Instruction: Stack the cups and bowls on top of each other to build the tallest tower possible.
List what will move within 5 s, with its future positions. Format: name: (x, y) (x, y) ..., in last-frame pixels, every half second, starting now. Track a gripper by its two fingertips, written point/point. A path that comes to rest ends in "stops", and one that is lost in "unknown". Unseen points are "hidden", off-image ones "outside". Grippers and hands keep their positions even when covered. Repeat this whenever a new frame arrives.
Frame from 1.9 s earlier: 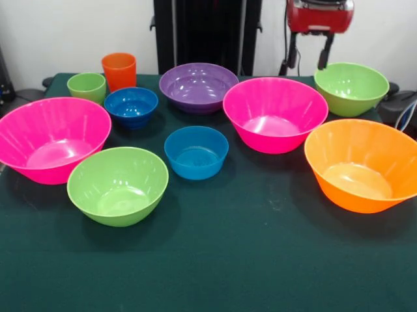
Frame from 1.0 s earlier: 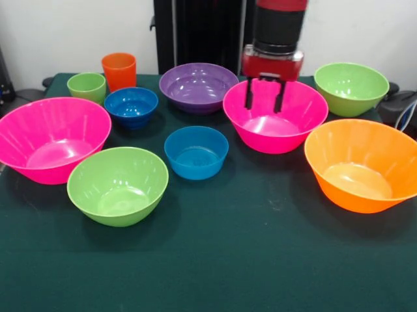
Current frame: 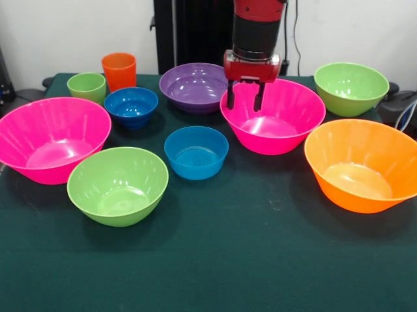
large pink bowl: (272, 116) (272, 116) (272, 116) (272, 116) (272, 116) (272, 116) (271, 115) (265, 111) (258, 107) (267, 108) (274, 109)
gripper: (256, 109)/(236, 107) (262, 110)/(242, 108) (263, 102)/(242, 101) (257, 87)/(235, 86) (252, 85)/(230, 85) (252, 87)/(231, 87) (251, 90)/(231, 91) (242, 93)/(223, 94) (235, 97)/(215, 99) (234, 99)/(214, 101) (227, 93)/(206, 95)

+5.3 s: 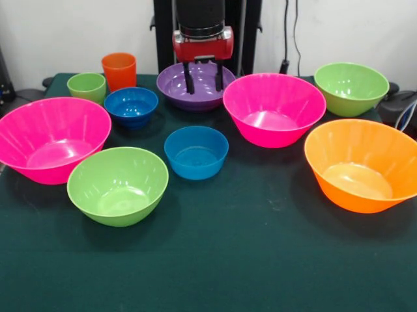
large pink bowl: (274, 109) (274, 109) (274, 109) (274, 109) (272, 109) (264, 110) stops
gripper: (219, 89)/(198, 91) (236, 90)/(215, 93) (267, 95)/(247, 99) (272, 104)/(252, 109) (261, 106)/(242, 110) (240, 96)/(219, 100) (239, 92)/(217, 95) (246, 94)/(225, 97) (243, 95)/(223, 99) (228, 95)/(207, 99) (220, 92)/(198, 95)

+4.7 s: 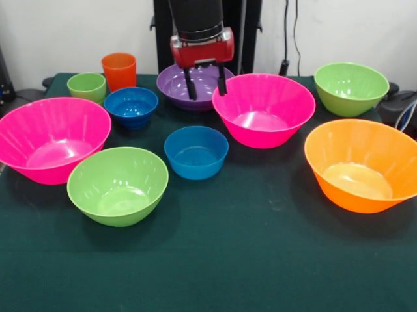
large pink bowl: (264, 110) (264, 110) (264, 110) (264, 106) (257, 101) (257, 99) (264, 103) (268, 109) stops
gripper: (223, 93)/(201, 97) (222, 92)/(200, 95) (233, 95)/(212, 99) (240, 102)/(220, 107) (233, 112)/(214, 117) (235, 112)/(215, 118) (234, 112)/(214, 117) (223, 105)/(203, 110) (210, 103)/(189, 107) (215, 103)/(195, 108) (222, 104)/(201, 109)

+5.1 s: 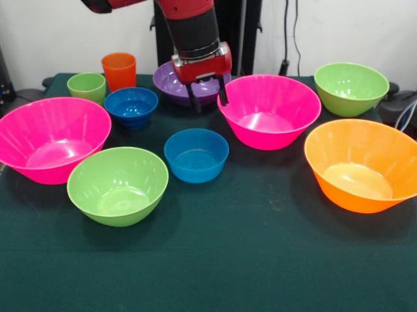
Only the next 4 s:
large pink bowl: (269, 111) (275, 111) (289, 108) (295, 107) (296, 106) (285, 98) (280, 82) (293, 67) (316, 70)
green bowl: (351, 89) (351, 89) (352, 89) (358, 88) stops
gripper: (224, 104)/(204, 109) (242, 105)/(222, 111) (263, 110)/(245, 117) (260, 116)/(260, 116) (259, 115)/(259, 115) (247, 101)/(247, 101) (234, 75)/(234, 75) (244, 59)/(244, 59) (267, 65)/(267, 65)

